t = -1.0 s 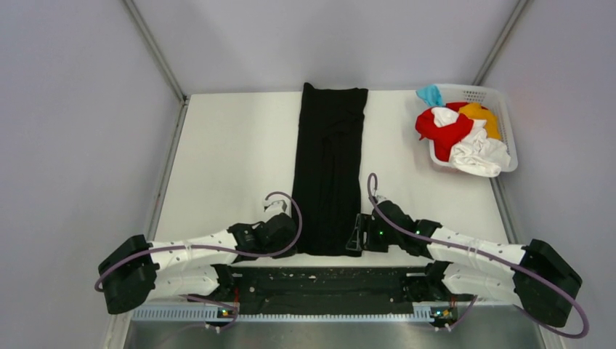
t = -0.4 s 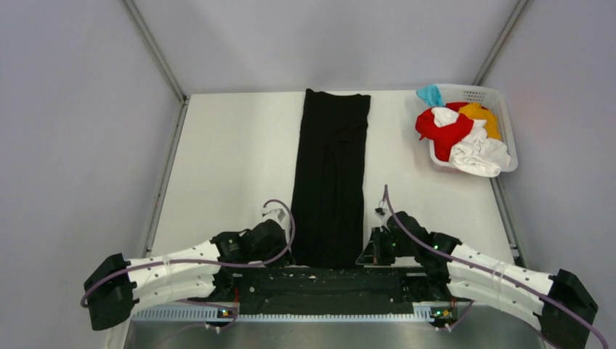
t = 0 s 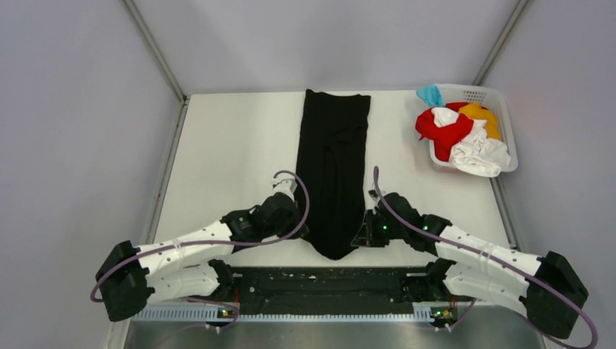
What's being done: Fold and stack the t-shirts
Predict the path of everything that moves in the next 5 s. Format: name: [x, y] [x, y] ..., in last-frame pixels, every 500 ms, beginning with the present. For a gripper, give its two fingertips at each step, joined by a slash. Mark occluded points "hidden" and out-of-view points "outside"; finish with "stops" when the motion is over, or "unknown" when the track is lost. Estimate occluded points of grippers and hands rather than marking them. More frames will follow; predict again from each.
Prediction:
black t-shirt: [332, 172] [332, 155] [333, 149] [333, 146] [333, 146] [333, 146] [332, 150] [331, 156] [329, 180] [328, 170] [329, 164]
robot's left gripper: [307, 229]/[307, 229] [304, 171]/[304, 171] [304, 143]/[304, 143] [294, 141]/[316, 137] [284, 169]/[307, 162] [284, 194]/[302, 186] [296, 195]/[298, 193] [294, 201]/[294, 201] [285, 216]/[285, 216] [283, 165]/[283, 165] [290, 132]/[290, 132]
robot's right gripper: [353, 242]/[353, 242] [355, 183]/[356, 183] [360, 156]/[360, 157] [350, 143]/[368, 149] [355, 164]/[376, 170] [358, 189]/[369, 196] [357, 195]/[363, 199] [360, 206]/[361, 206] [363, 231]/[364, 231] [368, 179]/[368, 179] [369, 148]/[370, 148]

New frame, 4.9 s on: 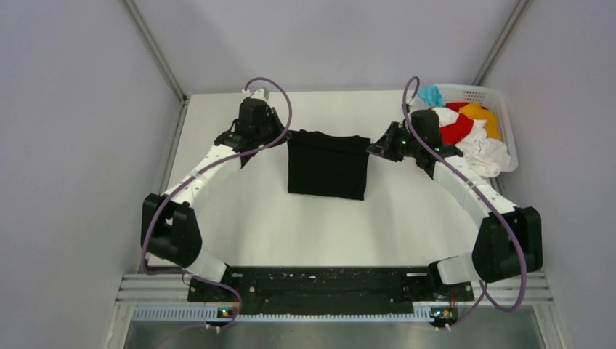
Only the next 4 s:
black t-shirt: [328, 165] [331, 162] [333, 161] [333, 161] [323, 158] [267, 140] [231, 128] [218, 125] [218, 125]
robot's left gripper: [289, 134]/[289, 134] [297, 130]/[299, 129] [285, 142]/[305, 133] [290, 162]/[309, 155] [308, 160]/[308, 160] [247, 141]/[248, 141] [198, 128]/[198, 128] [178, 125]/[201, 117] [204, 114]/[231, 103]
robot's right gripper: [370, 150]/[370, 150] [368, 142]/[369, 143] [361, 134]/[381, 141] [364, 179]/[383, 186] [369, 173]/[389, 179] [376, 176]/[398, 181] [383, 177]/[408, 182] [388, 173]/[414, 179] [406, 165]/[433, 174]

